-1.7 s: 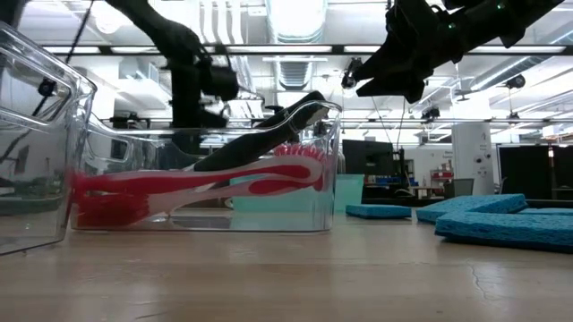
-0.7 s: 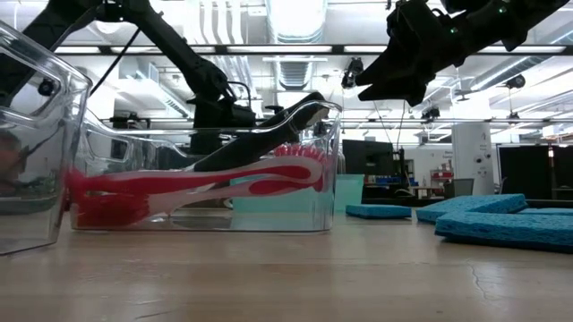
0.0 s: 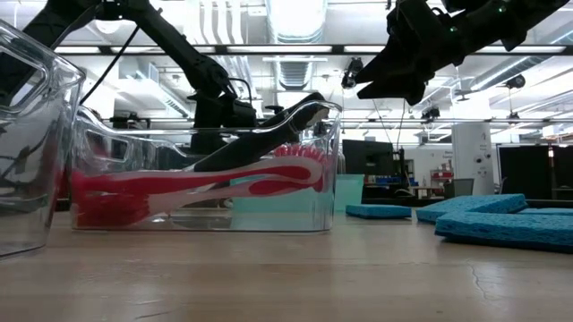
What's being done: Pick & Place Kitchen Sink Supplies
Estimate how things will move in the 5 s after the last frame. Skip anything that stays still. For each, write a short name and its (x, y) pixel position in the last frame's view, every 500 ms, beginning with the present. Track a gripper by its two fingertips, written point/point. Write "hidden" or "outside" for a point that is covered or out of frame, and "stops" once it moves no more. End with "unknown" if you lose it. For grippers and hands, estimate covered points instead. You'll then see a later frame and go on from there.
clear plastic bin: (30, 143) (30, 143) (30, 143) (19, 139) (11, 136) stops
black-handled dish brush: (190, 206) (190, 206) (190, 206) (190, 206) (186, 187) (180, 156) (173, 124) (213, 59) (227, 78) (222, 113) (216, 131)
robot's left gripper: (199, 194)/(195, 197) (198, 193)/(192, 198) (204, 196)/(198, 200) (202, 199)/(198, 201) (201, 197)/(198, 199) (184, 174)/(182, 175) (187, 128)/(185, 127) (250, 28)/(246, 19) (275, 40)/(271, 28) (262, 109)/(260, 100) (253, 96)/(245, 77)

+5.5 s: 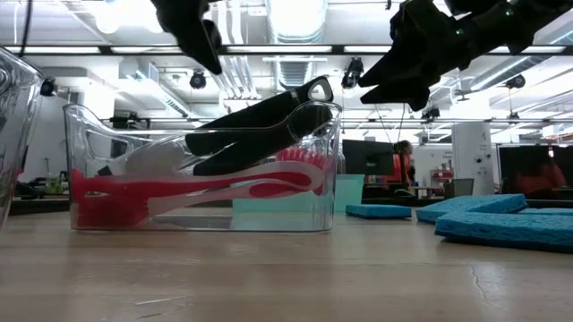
blue sponge: (471, 208) (471, 208) (471, 208) (471, 208) (471, 208) (471, 208) (471, 208) (471, 208) (463, 209) (450, 209) (437, 209)
blue sponge: (544, 216) (544, 216) (544, 216) (544, 216) (544, 216) (544, 216) (544, 216) (544, 216) (535, 212) (519, 205) (503, 199)
robot's left gripper: (218, 68)/(212, 58) (184, 57)/(183, 56) (147, 61)/(147, 61) (134, 73)/(134, 73) (134, 90)/(134, 90) (134, 95)/(134, 95) stops
robot's right gripper: (359, 85)/(361, 100) (359, 84)/(361, 99) (356, 78)/(359, 96) (353, 72)/(357, 90) (356, 69)/(358, 90) (386, 118)/(396, 138) (427, 151)/(444, 169) (456, 164)/(477, 181) (458, 178)/(480, 194) (449, 214)/(467, 224) (426, 194)/(426, 194)

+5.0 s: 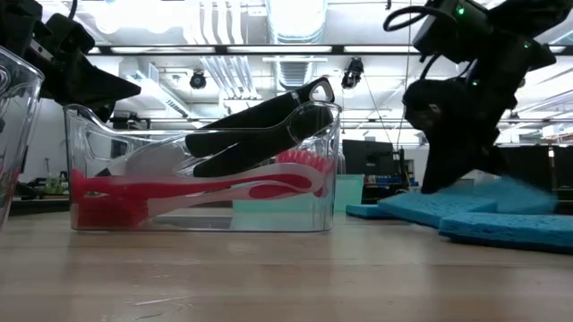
blue sponge: (437, 209) (427, 201) (418, 188) (410, 177) (408, 176) (393, 158) (369, 112) (325, 79) (277, 50) (228, 21) (224, 20)
blue sponge: (503, 199) (492, 211) (487, 216) stops
robot's left gripper: (134, 97)/(134, 97) (134, 97)/(134, 97) (134, 97)/(134, 97) (134, 97)/(134, 97) (134, 97)/(134, 97) (134, 97)/(134, 97) (136, 93)/(136, 93) (141, 71)/(141, 71) (155, 57)/(146, 40) (176, 54)/(164, 27) (196, 32)/(187, 6)
robot's right gripper: (426, 194)/(426, 194) (415, 182)/(415, 182) (405, 161)/(405, 161) (401, 156)/(401, 156) (401, 156)/(401, 156) (394, 146)/(394, 146) (374, 94)/(374, 94) (342, 21)/(342, 21) (301, 11)/(301, 11) (247, 5)/(247, 5) (241, 9)/(241, 9)

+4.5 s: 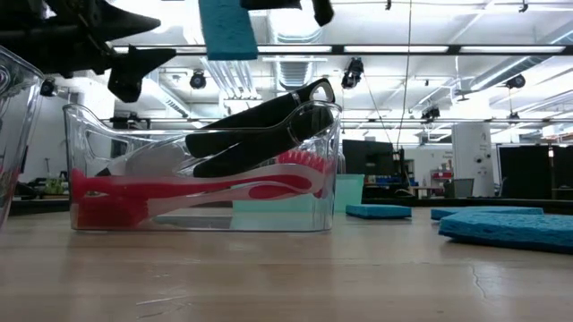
blue sponge: (228, 21) (224, 20) (222, 20) (222, 15) hidden (7, 4) hidden hidden hidden hidden hidden
robot's left gripper: (176, 54)/(164, 27) (196, 32)/(187, 6) (219, 29)/(213, 4) (214, 10)/(213, 8) outside outside outside outside outside outside outside
robot's right gripper: (247, 5)/(247, 5) (241, 9)/(241, 9) (240, 8)/(240, 8) (235, 3)/(235, 3) (256, 4)/(258, 9) (285, 42)/(288, 43) (336, 28)/(338, 29) (370, 46)/(372, 48) (386, 82)/(388, 88) (445, 144)/(447, 155) (506, 208)/(504, 218)

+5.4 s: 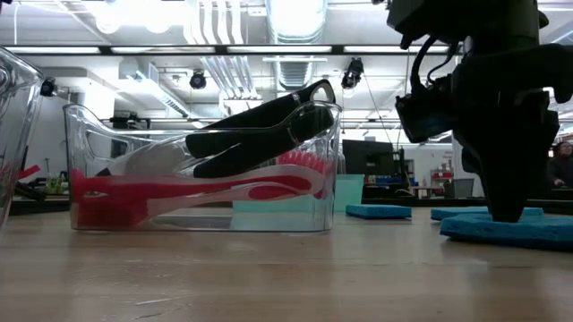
blue sponge: (516, 232) (501, 179) (420, 68) (318, 9) hidden hidden (238, 2) (225, 1) hidden hidden hidden
robot's right gripper: (509, 235)/(507, 238) (487, 211)/(487, 211) (392, 47)/(392, 47) outside outside outside outside outside outside outside/(284, 2) outside/(285, 2)

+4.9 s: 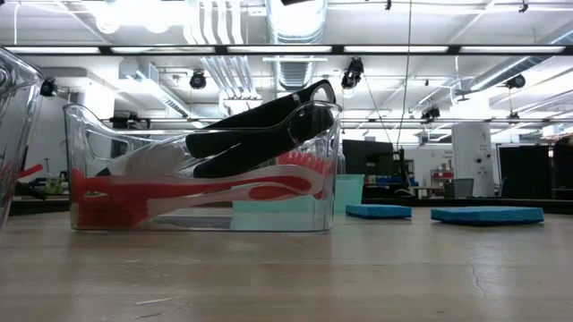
blue sponge: (487, 216) (487, 216) (487, 216) (485, 215) (480, 215) (474, 215) (455, 218) (417, 227) (378, 236) (384, 250) (390, 263)
robot's right gripper: outside/(285, 1) (302, 6)/(308, 15) (367, 73)/(371, 74) (467, 156)/(458, 153) (513, 212)/(503, 206) (491, 225)/(488, 223) (486, 205)/(486, 205) (462, 50)/(462, 50) outside (428, 8)/(406, 30) (553, 286)/(442, 247)

